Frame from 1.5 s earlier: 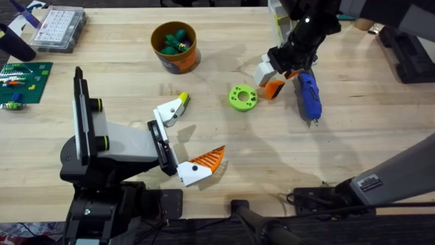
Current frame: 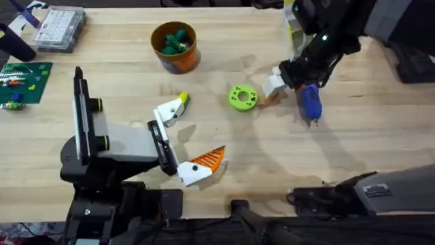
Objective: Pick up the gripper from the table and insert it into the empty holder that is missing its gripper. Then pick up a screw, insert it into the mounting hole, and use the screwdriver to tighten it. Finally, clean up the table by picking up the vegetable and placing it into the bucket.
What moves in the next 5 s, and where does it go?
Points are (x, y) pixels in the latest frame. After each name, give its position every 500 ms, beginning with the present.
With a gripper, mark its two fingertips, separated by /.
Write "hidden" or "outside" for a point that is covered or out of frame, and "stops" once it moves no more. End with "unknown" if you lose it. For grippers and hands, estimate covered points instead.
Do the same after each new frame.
orange gripper finger piece: (274, 91) (273, 91) (273, 91) (273, 92) (273, 92) (283, 80) (286, 60) (269, 36) (252, 20) (249, 32) (242, 58)
robot's right gripper: (271, 96)/(294, 89) (268, 93)/(291, 86) (270, 90)/(286, 86) (277, 89)/(279, 88) (278, 88)/(278, 88) (291, 77)/(291, 77) (298, 63)/(298, 63) (280, 36)/(280, 36) (252, 23)/(252, 23) (260, 27)/(260, 27) (256, 65)/(256, 65)

